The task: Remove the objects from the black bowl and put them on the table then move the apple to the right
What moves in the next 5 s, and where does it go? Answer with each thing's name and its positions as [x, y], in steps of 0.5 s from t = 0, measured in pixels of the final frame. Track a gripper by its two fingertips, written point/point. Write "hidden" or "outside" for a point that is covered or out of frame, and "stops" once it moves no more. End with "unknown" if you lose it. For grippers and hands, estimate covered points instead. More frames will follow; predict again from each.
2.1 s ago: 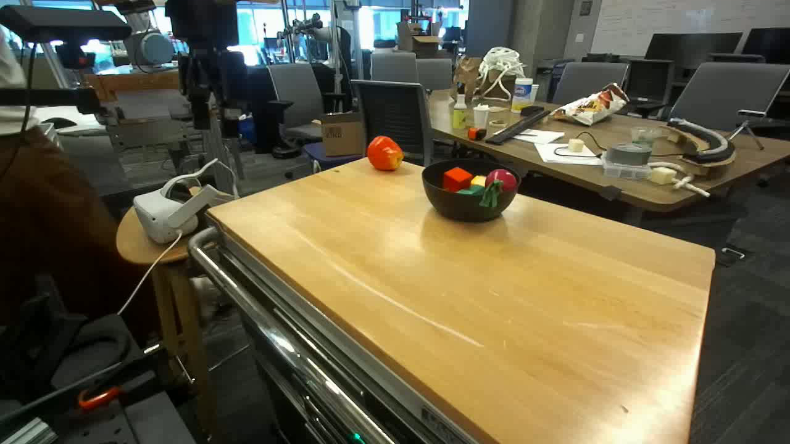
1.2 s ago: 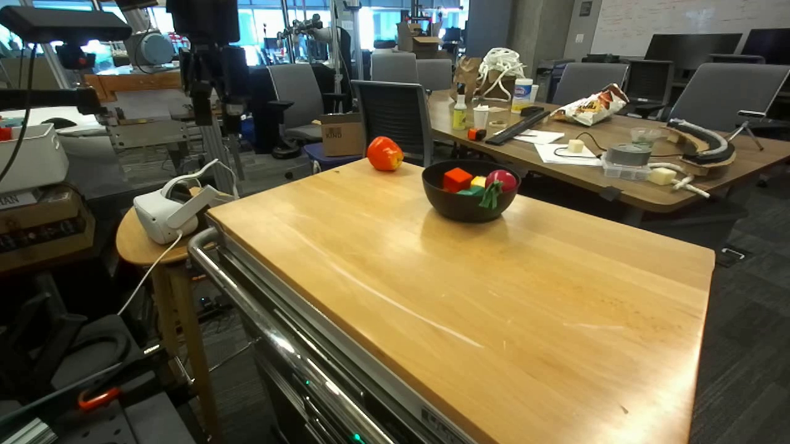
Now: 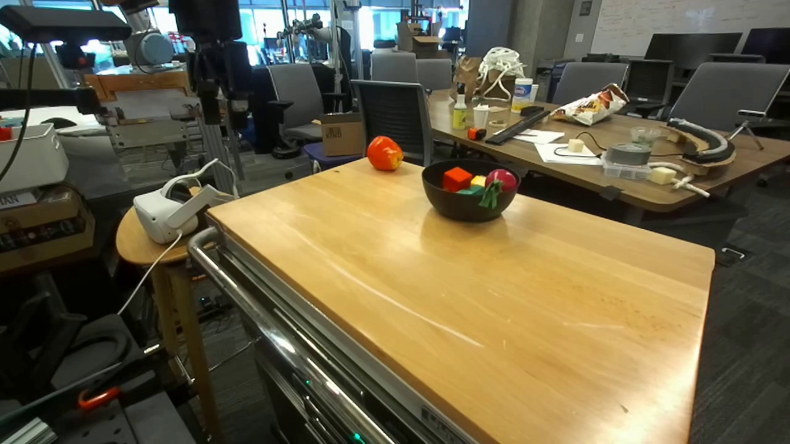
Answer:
gripper: [241, 130]/[215, 126] [282, 116]/[264, 112] [282, 119]/[263, 115] [307, 118]/[270, 117] [319, 118]/[278, 116] [355, 119]/[312, 116] [452, 131]/[402, 126] [458, 133]/[408, 128] [500, 165]/[448, 159] [520, 194]/[473, 186] [512, 200]/[494, 196]

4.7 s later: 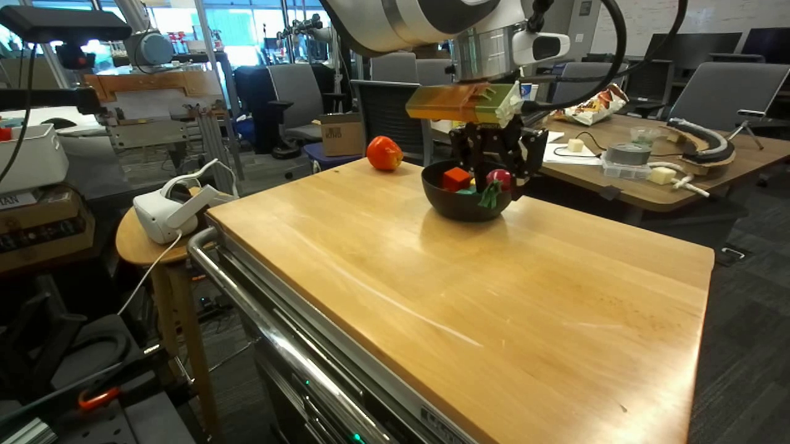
red toy radish with green leaves: [497, 185] [502, 188] [504, 160] [595, 132] [590, 218] [556, 245] [542, 257] [536, 257] [540, 257] stops
gripper: [517, 199]/[483, 193] [506, 196]/[502, 195] [506, 153]/[504, 153] [609, 115]/[605, 116] [599, 203]/[595, 203] [558, 237]/[555, 236] [538, 254]/[528, 250] [514, 168]/[479, 151] [491, 83]/[447, 65] [487, 87]/[430, 72] [481, 82]/[423, 71]

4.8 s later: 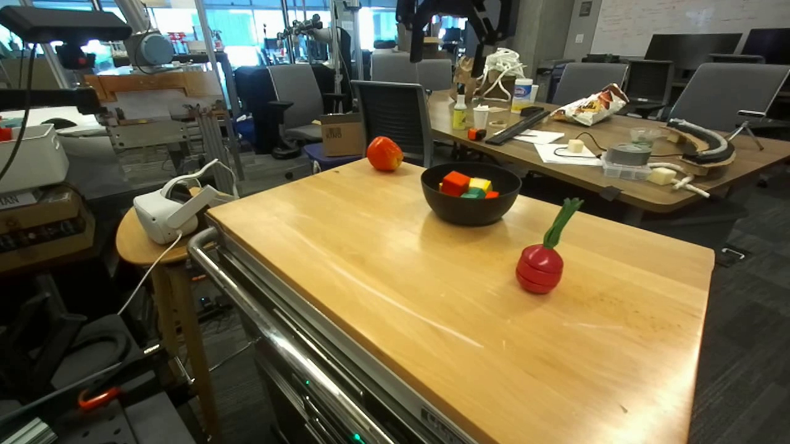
red cube: [454, 184] [454, 184] [454, 184] [454, 184] [453, 184] [444, 166] [432, 137] [386, 128] [348, 164] [348, 178] [348, 193]
gripper: [476, 77]/[419, 65] [482, 104]/[425, 95] [472, 145]/[421, 132] [469, 180]/[423, 165] [464, 188]/[436, 178] [468, 189]/[448, 182] [445, 136]/[422, 131] [383, 113]/[360, 110] [358, 163]/[338, 161] [349, 194]/[331, 191] [392, 147]/[351, 142]

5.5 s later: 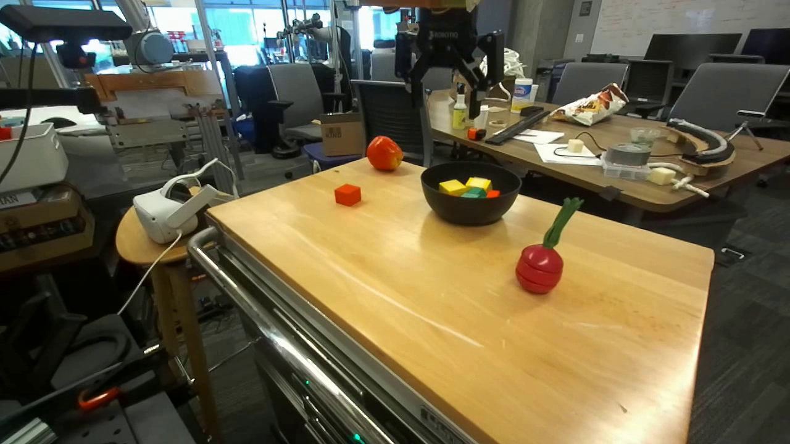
yellow block: [478, 187] [478, 187] [478, 187] [478, 187] [478, 187] [478, 187] [478, 187] [479, 186] [481, 184] [470, 172] [412, 165]
orange block: [491, 197] [491, 197] [491, 197] [491, 197] [491, 197] [491, 197] [491, 197] [491, 196] [492, 193] [481, 184] [424, 180]
gripper: [473, 118]/[420, 111] [466, 118]/[414, 111] [466, 120]/[414, 113] [503, 145]/[451, 144] [508, 161]/[460, 155] [503, 173]/[457, 171] [500, 178]/[457, 178] [502, 204]/[467, 203] [501, 203]/[471, 202] [500, 186]/[468, 187] [436, 174]/[401, 174]

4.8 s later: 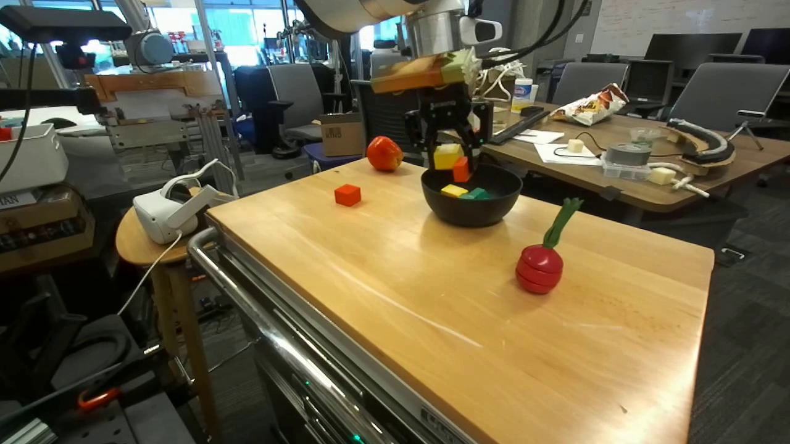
yellow block: [448, 157] [358, 179] [337, 205] [329, 215] stops
orange block: [462, 170] [367, 195] [345, 222] stops
yellow block: [454, 194] [454, 194] [454, 194] [454, 194] [454, 194] [454, 194] [454, 193] [453, 193] hidden [463, 190] [454, 162]
green cylinder block: [479, 196] [479, 196] [479, 196] [479, 196] [479, 196] [479, 196] [478, 194] [477, 192] hidden [483, 191] [473, 162]
gripper: [472, 172]/[438, 173] [376, 196]/[343, 190] [353, 229]/[322, 220] [372, 215]/[330, 203] [447, 154]/[399, 155] [496, 153]/[448, 155] [500, 170]/[452, 173] [486, 189]/[441, 192] [493, 203]/[451, 204] [495, 206]/[455, 204] [498, 176]/[457, 176]

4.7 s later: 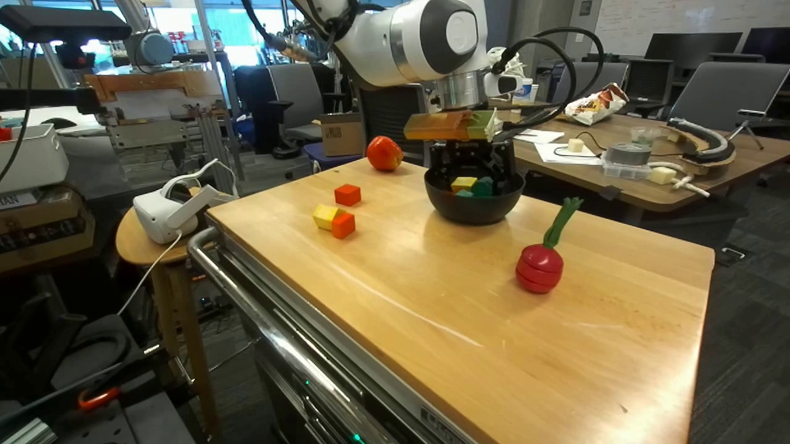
yellow block: [463, 186] [445, 141] [386, 138] [357, 163] [351, 177] [366, 178] [375, 178] stops
green cylinder block: [483, 187] [465, 139] [404, 135] [375, 162] [369, 178] [386, 177] [409, 174] [423, 170] stops
gripper: [495, 201]/[455, 199] [488, 148]/[445, 152] [412, 136]/[374, 142] [383, 175]/[348, 179] [378, 182]/[343, 186] [391, 174]/[352, 180] [446, 147]/[400, 153] [481, 151]/[430, 152] [484, 160]/[434, 161] [499, 167]/[449, 167] [494, 198]/[447, 194]

